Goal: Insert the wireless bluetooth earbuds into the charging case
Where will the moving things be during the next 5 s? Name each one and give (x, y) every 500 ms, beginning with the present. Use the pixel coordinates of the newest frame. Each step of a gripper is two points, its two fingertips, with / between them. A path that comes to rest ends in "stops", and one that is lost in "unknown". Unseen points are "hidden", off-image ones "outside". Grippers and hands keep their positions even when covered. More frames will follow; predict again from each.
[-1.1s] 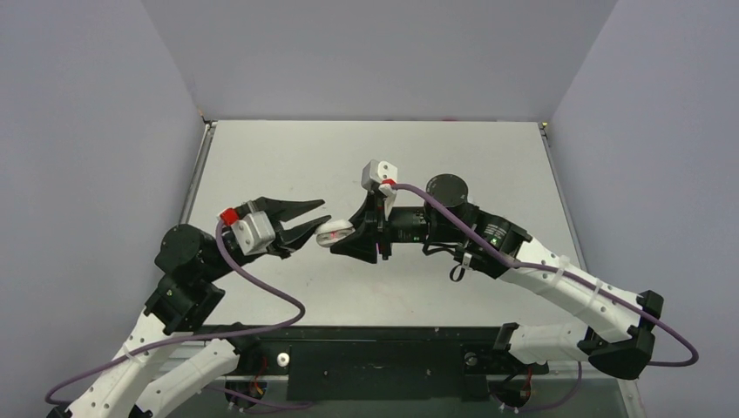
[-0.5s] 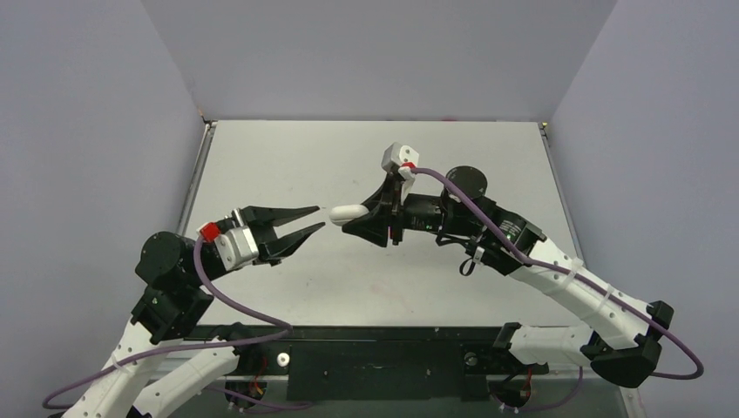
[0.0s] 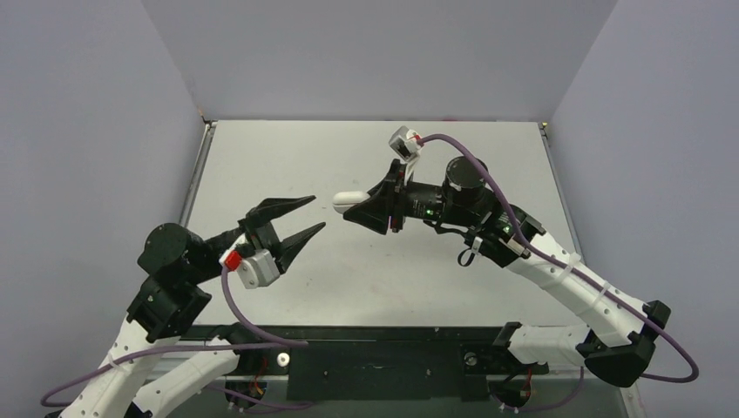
white earbud charging case: (352, 202) (335, 201) (329, 203) (323, 206) (323, 207) (322, 209) (323, 211) (341, 221) (373, 205) (421, 199) (439, 211)
robot's left gripper: (317, 200)/(325, 219) (326, 194)/(332, 216) (323, 186)/(330, 209) (321, 196)/(325, 209) (322, 197)/(327, 210) (321, 200)/(326, 214) (322, 203)/(326, 217) (333, 206)/(337, 221) (319, 207)/(325, 221) (306, 199)/(318, 214) (292, 229)/(306, 234)
robot's right gripper: (344, 215)/(347, 211) (326, 214)/(329, 210) (316, 217)/(319, 212) (314, 218)/(316, 213) (316, 225)/(325, 209) (328, 222)/(335, 202) (318, 217)/(320, 212) (337, 217)/(338, 214) (381, 193)/(382, 192) (434, 192)/(437, 194) (435, 214)/(437, 218)

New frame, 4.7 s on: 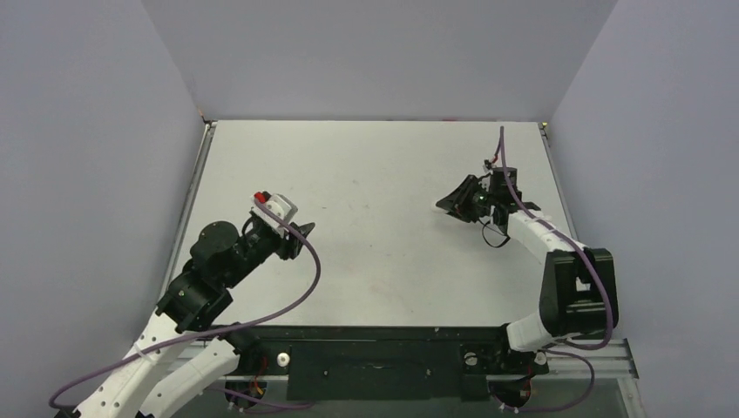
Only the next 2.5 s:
robot's left gripper: (299, 210)/(312, 221) (291, 238)/(304, 242) (290, 238)/(304, 241) (291, 238)/(305, 242) (292, 237)/(305, 241) (253, 228)/(272, 226)
robot's right gripper: (438, 205)/(441, 208) (433, 212)/(435, 215) (436, 201)/(439, 203) (441, 200)/(452, 206) (439, 194)/(454, 198) (478, 180)/(504, 185)

